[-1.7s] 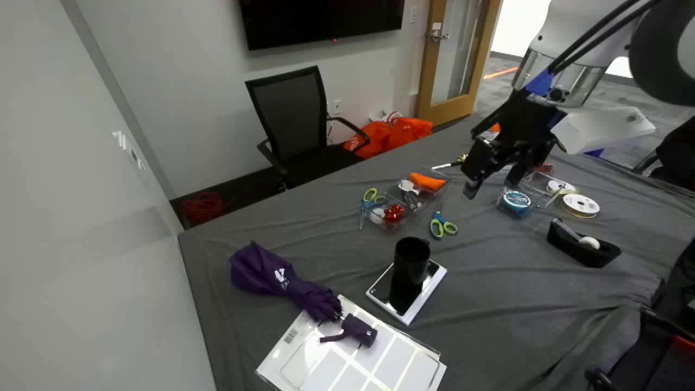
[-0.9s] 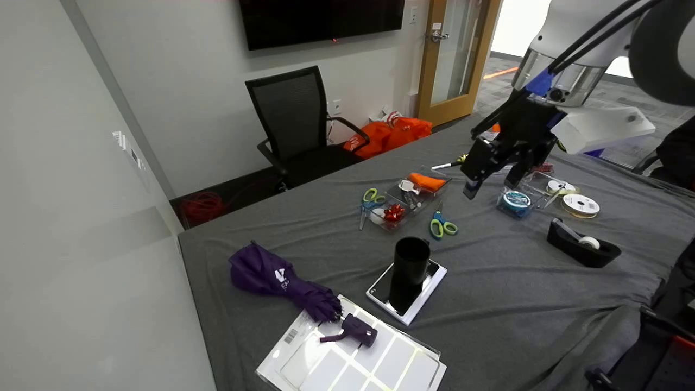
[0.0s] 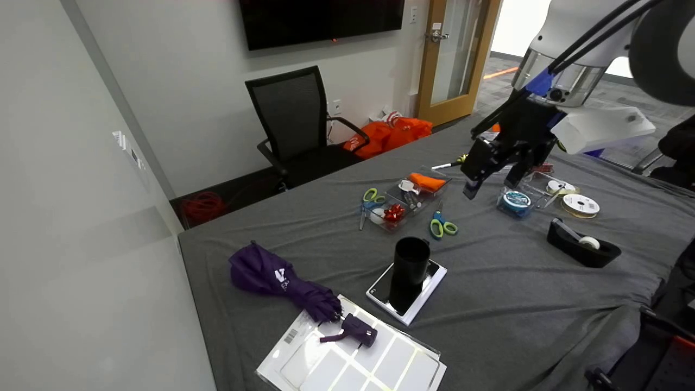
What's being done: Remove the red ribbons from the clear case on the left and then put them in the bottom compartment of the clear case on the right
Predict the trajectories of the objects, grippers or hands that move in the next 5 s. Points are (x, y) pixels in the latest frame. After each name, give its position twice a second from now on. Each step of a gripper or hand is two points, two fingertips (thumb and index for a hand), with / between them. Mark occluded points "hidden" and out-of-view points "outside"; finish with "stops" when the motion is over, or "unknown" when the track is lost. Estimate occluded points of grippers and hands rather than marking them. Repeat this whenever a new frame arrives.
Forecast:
human hand: outside outside (673, 152)/(680, 163) (659, 160)/(667, 168) (673, 150)/(683, 160) outside outside (686, 125)/(693, 133) outside outside outside
gripper: (506, 183)/(470, 192) (500, 178)/(461, 182) (480, 162)/(440, 152) (453, 158)/(417, 142) (435, 160)/(404, 145) (430, 160)/(400, 145) (430, 170)/(402, 155) (417, 192)/(393, 177) (408, 203)/(386, 188) (408, 209)/(386, 195) (403, 212)/(386, 202)

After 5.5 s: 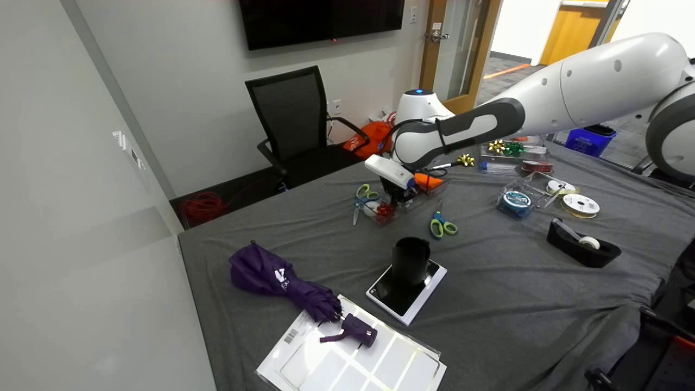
red ribbon bow: (388, 209) (387, 202) (387, 195) (389, 188) (409, 173) (427, 159) (434, 156) (471, 151) (503, 156) (505, 157) (506, 150)
gripper: (396, 208)/(393, 206) (395, 207)/(395, 207) (392, 199)/(392, 199) (398, 188)/(398, 188) (425, 167)/(425, 167) (436, 159)/(436, 159) (439, 158)/(439, 158) (482, 147)/(482, 147) (514, 157)/(514, 156) stops

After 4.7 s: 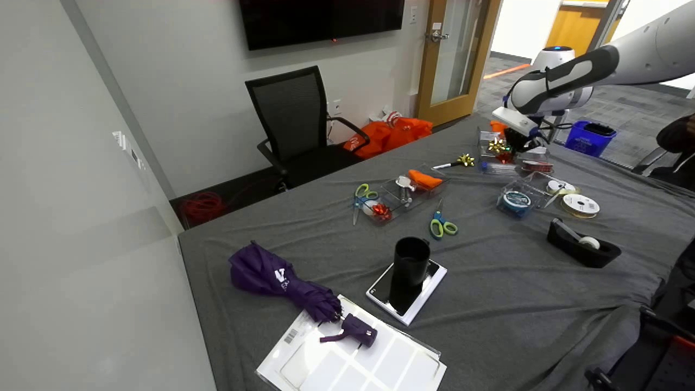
human hand: (691, 119)/(694, 127) (683, 127)/(691, 134) (675, 147)/(685, 153) outside outside outside outside outside outside outside outside
gripper: (514, 158)/(514, 158) (518, 150)/(517, 150) (511, 153)/(511, 153) (506, 159)/(506, 158) (508, 161)/(505, 153) (511, 160)/(504, 146) (505, 160)/(494, 147) (495, 159)/(477, 147) (497, 160)/(478, 148) (493, 166)/(473, 156) (472, 178)/(449, 169)

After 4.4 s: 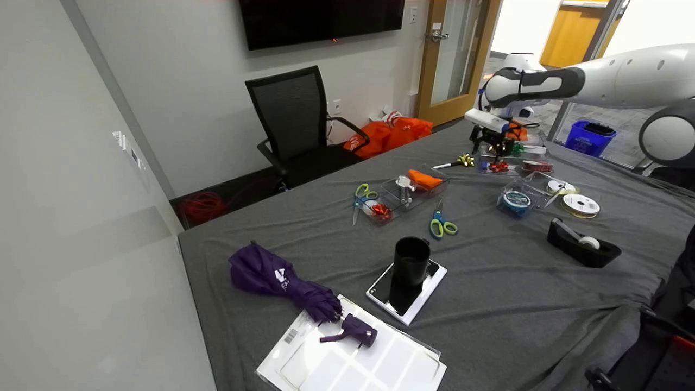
gripper: (496, 164)/(476, 154) (475, 175)/(454, 167) (464, 184)/(439, 177) (456, 187)/(431, 178) (456, 187)/(431, 178) (433, 196)/(408, 184) (401, 202)/(379, 186) (394, 203)/(376, 186) (392, 207)/(378, 190) (387, 210)/(376, 193) (383, 211)/(373, 193)

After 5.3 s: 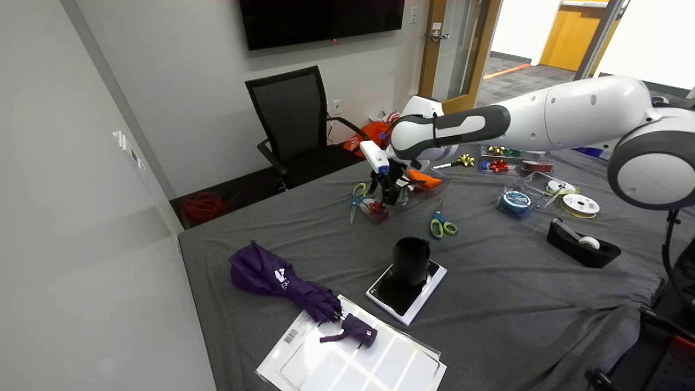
red ribbon bow: (376, 209) (376, 209) (376, 209) (376, 209) (377, 209) (376, 208) (377, 199) (396, 181) (433, 162) (452, 162) (472, 156)
human hand: outside (658, 105)/(667, 111) (654, 109)/(664, 114) (655, 109)/(665, 115) (657, 106)/(669, 114) (665, 96)/(677, 107) (678, 79)/(690, 90) outside outside (665, 90)/(671, 104) outside
gripper: (381, 210)/(372, 193) (382, 208)/(372, 191) (382, 208)/(373, 191) (382, 211)/(374, 194) (379, 211)/(374, 202) (375, 206)/(375, 205) (372, 198)/(371, 198) (391, 180)/(391, 179) (432, 160)/(432, 160) (447, 162)/(446, 162) (471, 156)/(470, 156)

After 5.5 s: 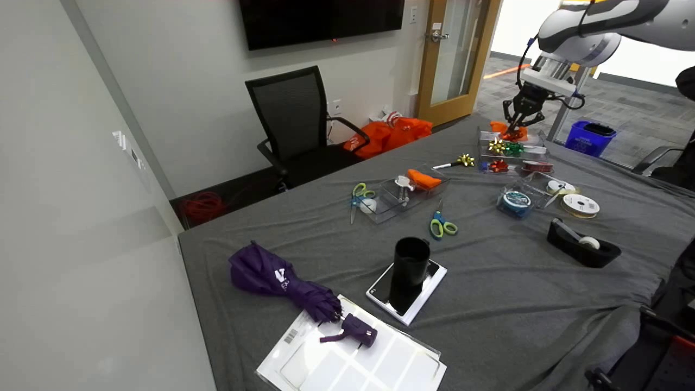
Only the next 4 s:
red ribbon bow: (509, 136) (512, 136) (514, 137) (518, 145) (521, 154) (518, 160) (523, 163) (519, 164) (516, 164)
human hand: outside (684, 76)/(693, 84) (682, 85)/(692, 94) (677, 101)/(686, 110) (669, 115)/(675, 124) outside outside outside outside
gripper: (508, 136)/(507, 136) (511, 133)/(511, 133) (511, 134)/(510, 134) (515, 145)/(515, 145) (519, 154)/(519, 153) (521, 160)/(511, 153) (529, 157)/(510, 144) (527, 151)/(509, 136) (534, 146)/(515, 132)

